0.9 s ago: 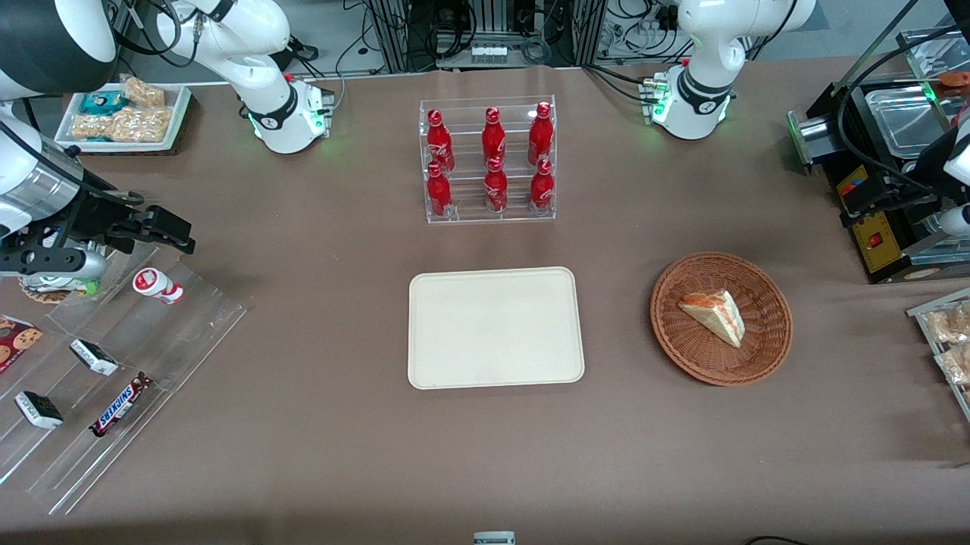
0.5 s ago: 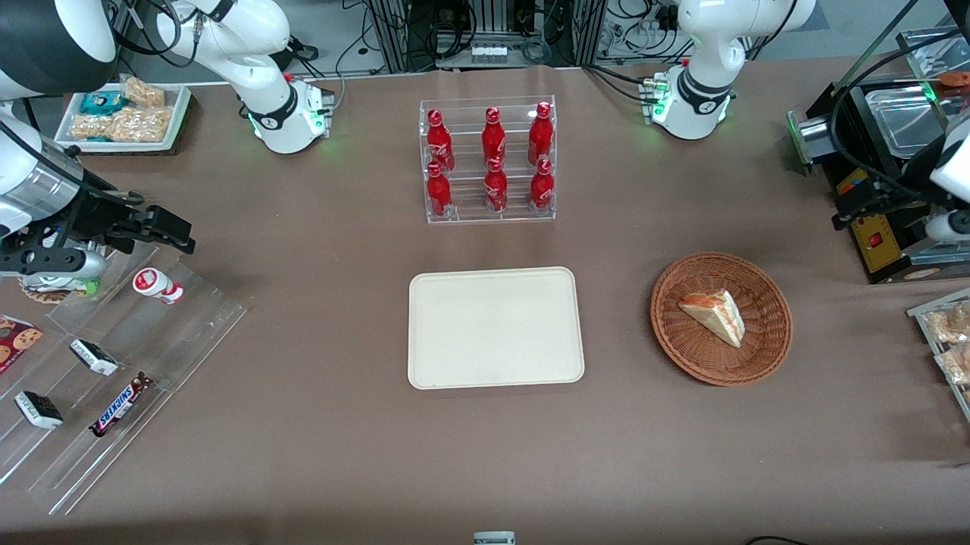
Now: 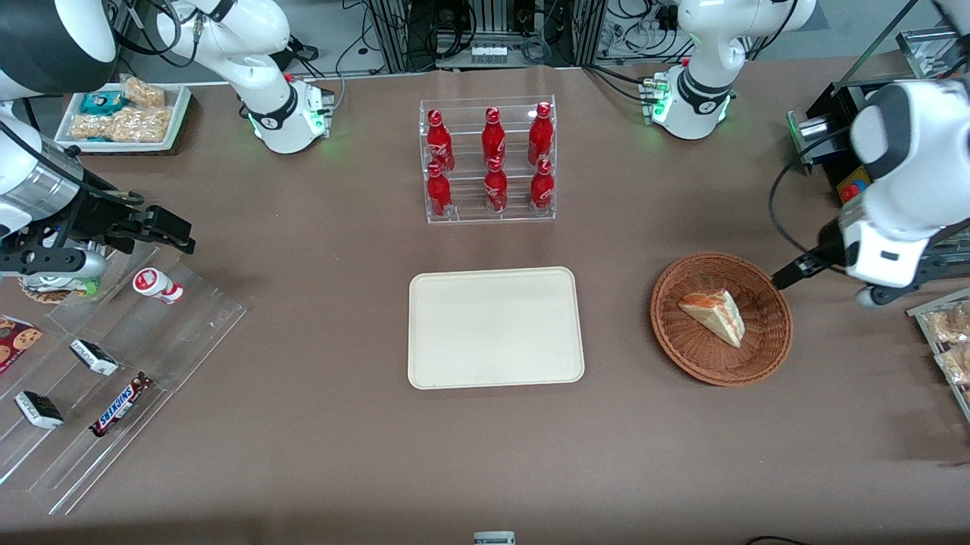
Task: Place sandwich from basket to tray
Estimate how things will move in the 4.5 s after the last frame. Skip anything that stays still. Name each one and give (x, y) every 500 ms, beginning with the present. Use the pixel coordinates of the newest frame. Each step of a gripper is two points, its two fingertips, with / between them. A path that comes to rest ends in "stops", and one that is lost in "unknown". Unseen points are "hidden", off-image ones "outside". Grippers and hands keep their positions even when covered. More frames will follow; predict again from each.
triangular sandwich: (715, 315) (715, 315) (715, 315) (669, 316) (623, 316) (581, 316) (542, 315) (509, 315) stops
right gripper: (843, 282)/(870, 288) (762, 303)/(790, 309) (740, 306)/(765, 312) (678, 309)/(704, 311) (616, 312)/(643, 311) (568, 314)/(594, 311) (530, 315)/(555, 313) (519, 312)/(544, 311) (673, 280)/(700, 284) (782, 257)/(811, 265)

